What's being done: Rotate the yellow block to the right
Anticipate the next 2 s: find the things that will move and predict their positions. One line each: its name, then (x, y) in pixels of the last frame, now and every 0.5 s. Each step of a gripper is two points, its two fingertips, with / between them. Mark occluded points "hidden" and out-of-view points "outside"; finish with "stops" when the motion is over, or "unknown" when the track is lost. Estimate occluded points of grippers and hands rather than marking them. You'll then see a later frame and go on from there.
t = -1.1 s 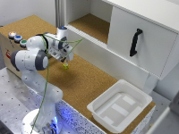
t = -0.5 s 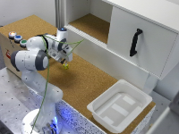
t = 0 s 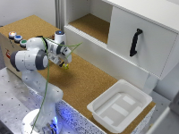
gripper: (66, 63)/(59, 58) (68, 65)/(62, 60) (68, 66)/(63, 60) (67, 64)/(64, 61) (66, 62)/(64, 61)

